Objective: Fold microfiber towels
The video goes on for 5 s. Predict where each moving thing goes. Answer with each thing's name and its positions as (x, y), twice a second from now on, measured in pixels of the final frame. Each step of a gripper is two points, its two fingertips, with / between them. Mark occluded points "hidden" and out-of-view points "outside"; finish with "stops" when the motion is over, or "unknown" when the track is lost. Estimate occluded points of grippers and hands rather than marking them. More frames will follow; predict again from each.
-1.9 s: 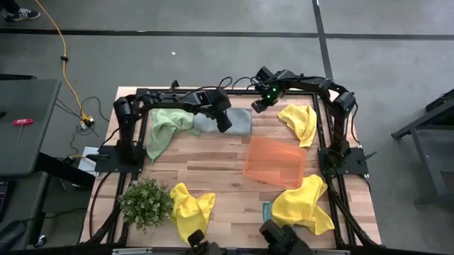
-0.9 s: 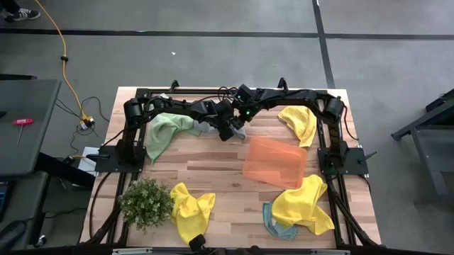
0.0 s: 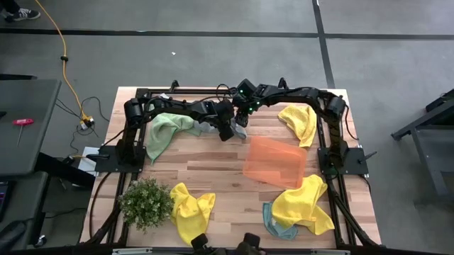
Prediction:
gray microfiber towel: (221, 123) (222, 123) (224, 123) (225, 123) (226, 123) (228, 123) (228, 123) (228, 123) (231, 121) (236, 118) (241, 115)
robot's left gripper: (225, 124)/(226, 126) (226, 124)/(227, 126) (229, 123)/(230, 125) (231, 121)/(232, 123) (241, 115)/(242, 117) (246, 104)/(246, 106) (212, 117)/(213, 119) (213, 129)/(213, 131) (215, 128)/(215, 130) (222, 113)/(223, 115) (212, 100)/(216, 104)
robot's right gripper: (235, 118)/(237, 112) (232, 119)/(234, 113) (234, 120)/(235, 114) (247, 108)/(248, 102) (260, 80)/(263, 74) (270, 67)/(274, 62) (265, 93)/(268, 88) (246, 119)/(248, 115) (248, 120)/(252, 116) (257, 109)/(261, 104) (256, 98)/(259, 93)

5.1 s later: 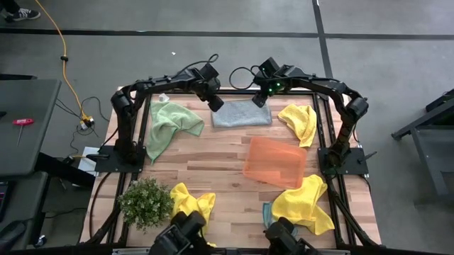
gray microfiber towel: (242, 114) (242, 114) (242, 114) (236, 113) (237, 113) (237, 113) (238, 112) (239, 107) (241, 103) (240, 87) (242, 110)
robot's left gripper: (213, 101)/(217, 106) (211, 103)/(217, 110) (213, 107)/(218, 113) (213, 109)/(214, 110) (214, 111)/(214, 111) (215, 111)/(215, 111) (215, 110)/(216, 110) (215, 99)/(215, 99) (218, 103)/(218, 103) (217, 81)/(217, 81) (220, 109)/(220, 109)
robot's right gripper: (255, 99)/(259, 94) (255, 99)/(259, 95) (254, 100)/(258, 95) (262, 97)/(266, 93) (261, 104)/(266, 101) (259, 104)/(265, 101) (261, 107)/(263, 106) (264, 97)/(264, 97) (266, 104)/(266, 104) (268, 88)/(268, 88) (267, 105)/(267, 105)

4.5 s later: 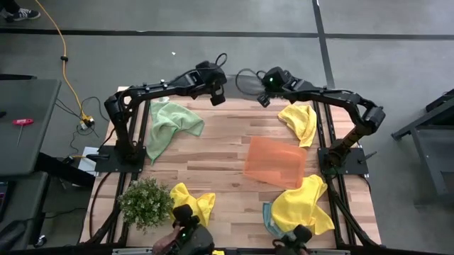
gray microfiber towel: (240, 87) (242, 110) (241, 123) stops
robot's left gripper: (217, 81)/(217, 81) (220, 109)/(220, 109) (220, 122)/(220, 122) (217, 126)/(218, 126) (210, 113)/(213, 119) (217, 107)/(221, 114) (218, 119)/(221, 124) (214, 126)/(216, 128) (213, 109)/(216, 113) (203, 122)/(211, 126) (205, 126)/(214, 127)
robot's right gripper: (268, 88)/(268, 88) (267, 105)/(267, 105) (268, 120)/(268, 120) (268, 124)/(268, 124) (268, 121)/(272, 118) (267, 114)/(274, 109) (261, 127)/(266, 124) (267, 120)/(269, 119) (269, 109)/(272, 108) stops

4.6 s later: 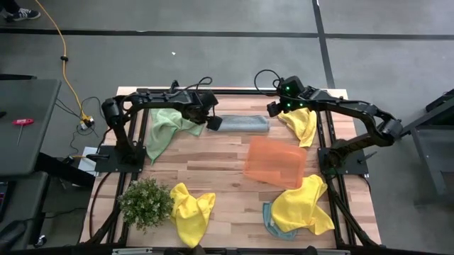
gray microfiber towel: (240, 123) (239, 122) (238, 120) (238, 119) (244, 118) (250, 117) (251, 115) (245, 114) stops
robot's left gripper: (204, 123)/(212, 126) (207, 126)/(216, 127) (211, 123)/(215, 124) (206, 112)/(206, 112) (211, 108)/(211, 108) (228, 108)/(228, 108) (222, 110)/(222, 110) (215, 101)/(215, 101) (229, 102)/(229, 102) (238, 107)/(238, 107) (244, 112)/(245, 113)
robot's right gripper: (267, 110)/(273, 108) (267, 110)/(273, 108) (267, 110)/(273, 108) (267, 110)/(273, 108) (264, 109)/(270, 108) (272, 124)/(278, 122) (275, 121)/(276, 121) (269, 121)/(269, 121) (257, 121)/(257, 121) stops

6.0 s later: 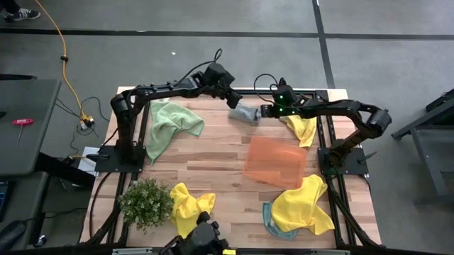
gray microfiber towel: (245, 113) (246, 113) (247, 113) (248, 113) (248, 114) (249, 115) (257, 123) (270, 134) (271, 141) (269, 147) (266, 152)
robot's left gripper: (238, 94)/(242, 98) (244, 89)/(245, 91) (229, 74)/(229, 78) (216, 70)/(216, 75) (216, 71)/(217, 76) (216, 67)/(217, 73) (215, 66)/(216, 72) (211, 61)/(212, 66) stops
robot's right gripper: (262, 113)/(262, 113) (250, 116)/(250, 116) (257, 112)/(257, 112) (248, 102)/(250, 100) (244, 110)/(247, 103) (249, 119)/(251, 113) (254, 111)/(254, 111) (271, 125)/(271, 125) (270, 150)/(270, 150) (266, 151)/(266, 151) (265, 150)/(266, 147)

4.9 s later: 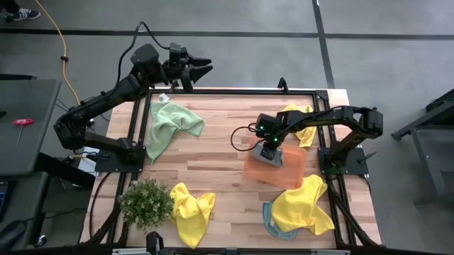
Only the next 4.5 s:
gray microfiber towel: (267, 152) (265, 150) (258, 145) (250, 142) stops
orange plastic tray: (275, 162) (274, 162) (267, 156) (260, 151) stops
robot's left gripper: (211, 61)/(212, 66) (211, 61)/(212, 66) (211, 61)/(212, 66) (211, 61)/(212, 66) (211, 61)/(212, 66) (211, 61)/(212, 66) (211, 61)/(212, 65) (208, 68)/(210, 72) (166, 124)/(171, 129) (154, 151)/(160, 155)
robot's right gripper: (266, 150)/(266, 148) (258, 148)/(261, 141) (245, 144)/(245, 136) (236, 137)/(236, 128) (250, 136)/(250, 128) (250, 144)/(251, 141) (260, 143)/(260, 143) (264, 124)/(264, 124) (268, 107)/(268, 106) (267, 106)/(267, 105)

